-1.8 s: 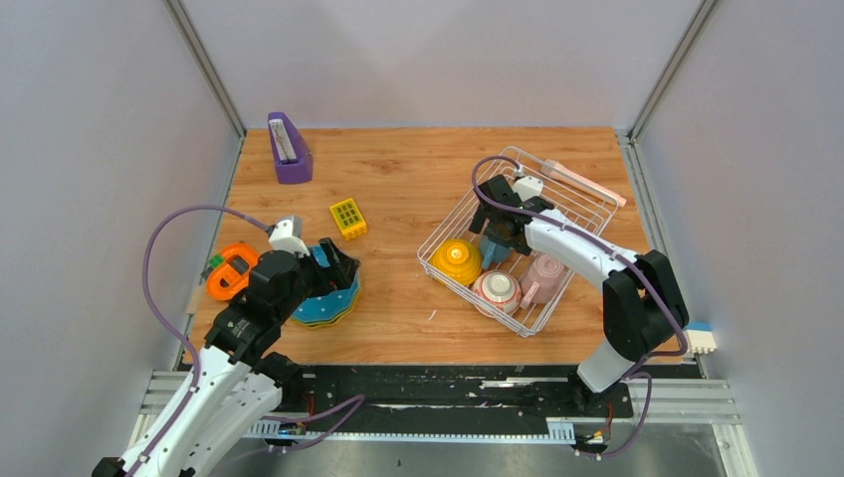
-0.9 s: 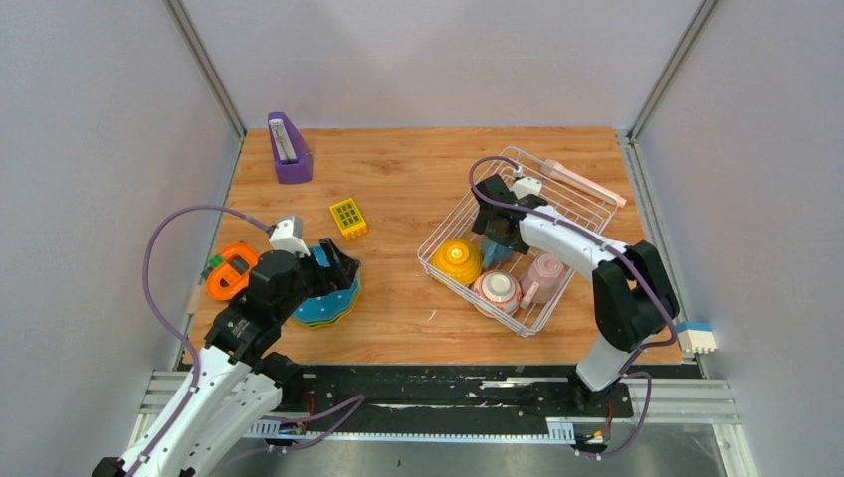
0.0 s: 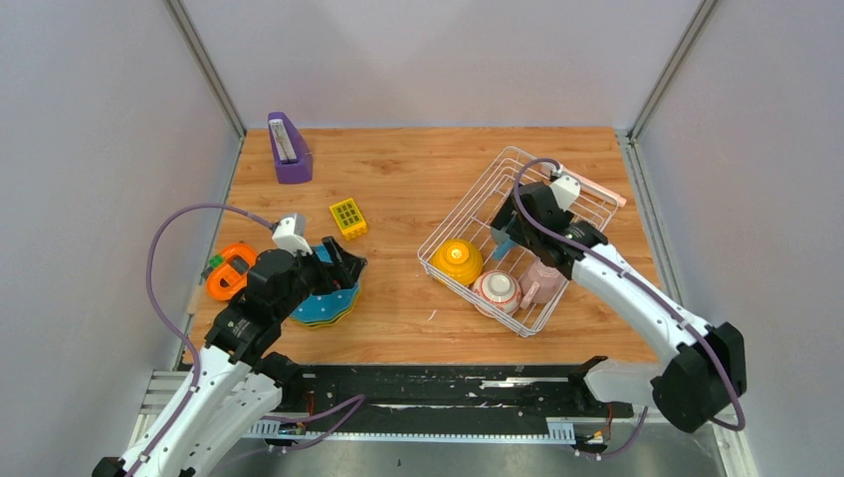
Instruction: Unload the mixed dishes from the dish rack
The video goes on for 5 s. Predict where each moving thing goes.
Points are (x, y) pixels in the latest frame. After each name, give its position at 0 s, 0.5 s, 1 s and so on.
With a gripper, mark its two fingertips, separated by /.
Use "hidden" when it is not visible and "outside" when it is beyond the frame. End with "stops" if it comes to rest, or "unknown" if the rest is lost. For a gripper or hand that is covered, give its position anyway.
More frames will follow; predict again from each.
blue flowered mug: (510, 235) (487, 226) (466, 231) (459, 237) (459, 233) (445, 235) (427, 238) (395, 236) (374, 236) (375, 230) (376, 225)
robot's left gripper: (334, 265)/(365, 260) (389, 256)/(405, 254) (432, 262)/(440, 263) (458, 263)/(457, 261) (461, 259)/(461, 258) (458, 262)/(458, 262) (419, 259)/(421, 260) (376, 257)/(381, 257) stops
robot's right gripper: (501, 217)/(531, 234) (489, 213)/(508, 229) (465, 219)/(476, 233) (459, 227)/(468, 240) (461, 222)/(470, 234) (465, 225)/(477, 239) (463, 221)/(481, 236) (476, 222)/(497, 235) (486, 225)/(508, 240) (489, 227)/(513, 242) (492, 228)/(517, 242)

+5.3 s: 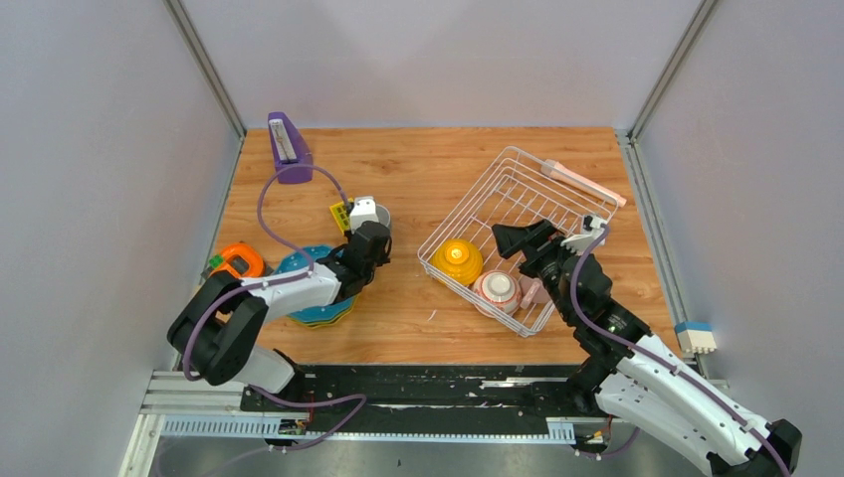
pink mug: (542, 279) (542, 279) (542, 279) (542, 279) (542, 279) (542, 279) (542, 279) (542, 279) (545, 275) (552, 264) (545, 248)
robot's left gripper: (372, 243)/(377, 243) (370, 236)/(381, 234) (361, 236)/(396, 233) (351, 241)/(386, 237) (346, 245)/(382, 241) (345, 247)/(381, 243) (345, 247)/(380, 243) (344, 248)/(379, 244) (343, 248)/(379, 243) (345, 247)/(379, 242) (380, 249)/(407, 248)
robot's right gripper: (496, 226)/(521, 241) (501, 235)/(532, 251) (513, 233)/(550, 251) (526, 239)/(563, 259) (527, 244)/(565, 263) (526, 258)/(565, 275) (522, 262)/(560, 277) (525, 261)/(561, 277) (533, 257)/(567, 274) (545, 247)/(578, 268) (536, 234)/(561, 254)

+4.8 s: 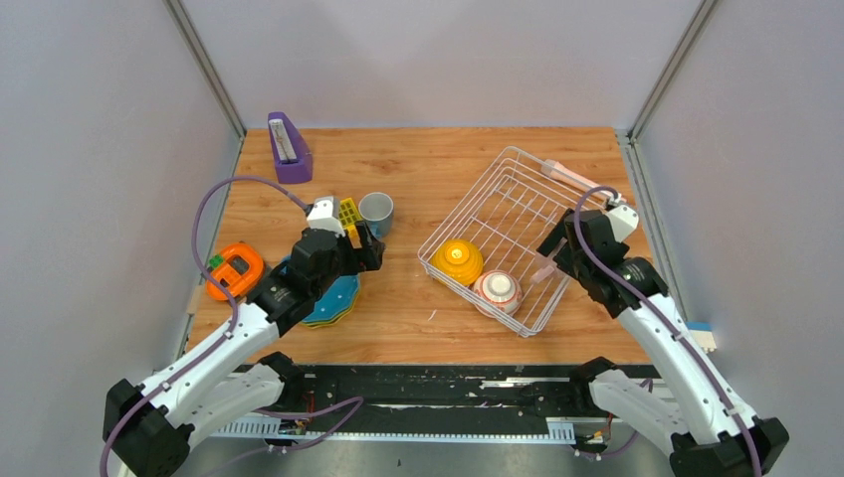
pink mug: (555, 257) (522, 243) (481, 238) (470, 235) (468, 236) (467, 240) (439, 243) (389, 254) (372, 272) (372, 264) (372, 259)
robot's left gripper: (347, 247)/(382, 243) (401, 251)/(423, 252) (448, 262)/(456, 264) (460, 262)/(460, 262) (460, 262)/(460, 262) (455, 265)/(455, 265) (433, 264)/(434, 264) (378, 277)/(380, 277) (362, 293)/(365, 293) (363, 277)/(366, 277) (361, 275)/(365, 275)
robot's right gripper: (549, 243)/(581, 264) (521, 231)/(541, 248) (488, 229)/(500, 240) (476, 231)/(486, 241) (476, 231)/(486, 238) (476, 237)/(488, 246) (493, 234)/(506, 246) (506, 234)/(524, 250) (505, 236)/(527, 253) (507, 237)/(531, 254) (510, 237)/(535, 255)

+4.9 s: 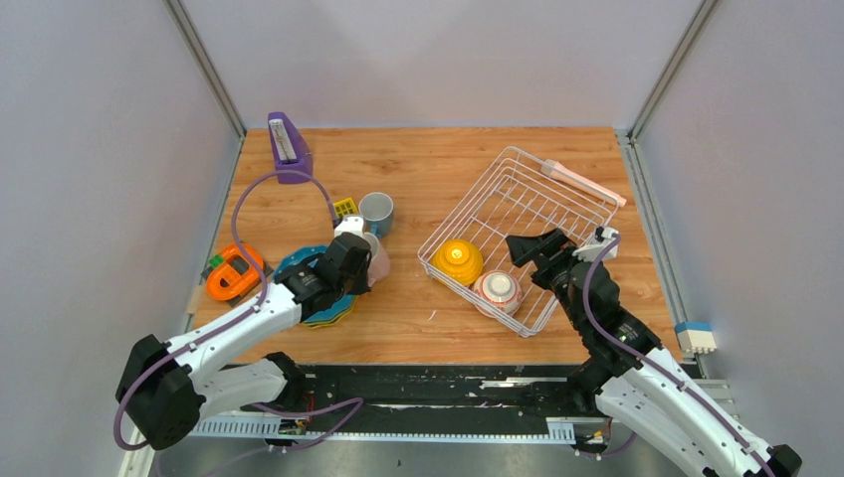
robot's left gripper: (361, 276)/(365, 276) (362, 273)/(365, 273) (359, 269)/(370, 270) (351, 265)/(384, 266) (353, 262)/(389, 263) (355, 261)/(391, 262) (356, 260)/(391, 261) (356, 258)/(392, 260) (358, 258)/(393, 260) (366, 258)/(400, 261) (400, 238)/(430, 247)
robot's right gripper: (510, 237)/(535, 255) (506, 240)/(535, 258) (488, 259)/(523, 273) (488, 271)/(524, 283) (494, 273)/(528, 288) (489, 278)/(523, 293) (488, 278)/(521, 294) (485, 276)/(516, 289) (487, 278)/(514, 290) (491, 282)/(512, 291) (501, 284)/(507, 287)

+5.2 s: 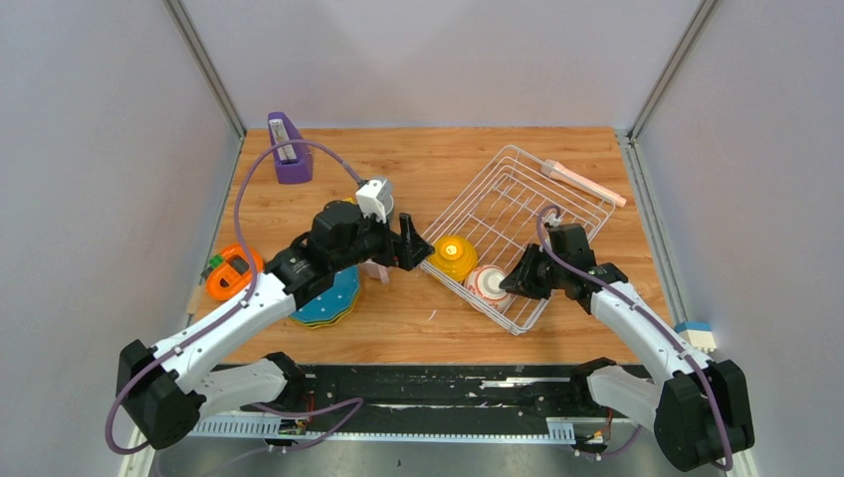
white bowl with red pattern: (488, 287) (495, 287) (498, 285) (497, 283) (499, 277) (500, 265) (500, 259) (498, 257) (498, 252) (497, 252) (475, 259)
robot's left gripper: (404, 240)/(434, 249) (439, 250)/(466, 262) (457, 259)/(484, 271) (465, 260)/(491, 272) (473, 259)/(496, 271) (477, 258)/(493, 273) (474, 255)/(490, 270) (467, 256)/(486, 270) (491, 263)/(499, 274) (499, 270)/(500, 271) (490, 277)/(491, 278)
robot's right gripper: (502, 284)/(507, 287) (512, 284)/(513, 285) (517, 283)/(518, 284) (517, 283)/(518, 284) (518, 280)/(519, 281) (521, 269)/(522, 269) (521, 267)/(522, 267) (522, 266)/(522, 266) (520, 262)/(521, 263) (518, 262)/(519, 263) (520, 253)/(533, 267)

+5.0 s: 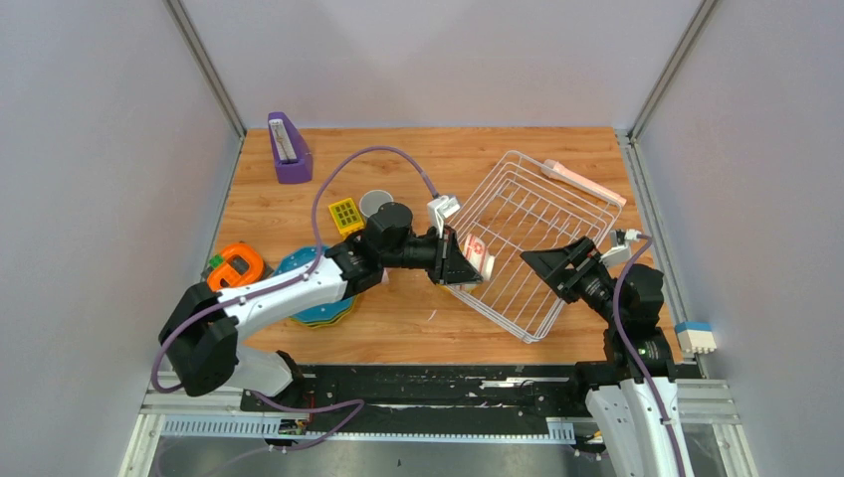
white bowl with red pattern: (473, 260) (411, 272) (389, 297) (386, 310) (386, 314) (392, 312) stops
robot's left gripper: (480, 276)/(481, 277) (419, 285)/(421, 286) (401, 320)/(403, 322) (399, 325)/(401, 326) (397, 323)/(403, 326) (385, 323)/(412, 335) (391, 318)/(425, 333) (385, 297)/(420, 311) (370, 286)/(407, 297) stops
robot's right gripper: (523, 253)/(537, 269) (528, 253)/(548, 272) (529, 252)/(550, 271) (531, 253)/(553, 272) (534, 253)/(556, 273) (534, 253)/(557, 273) (526, 258)/(549, 276) (490, 263)/(516, 279) (463, 255)/(493, 270) (458, 257)/(488, 272) (455, 258)/(483, 274)

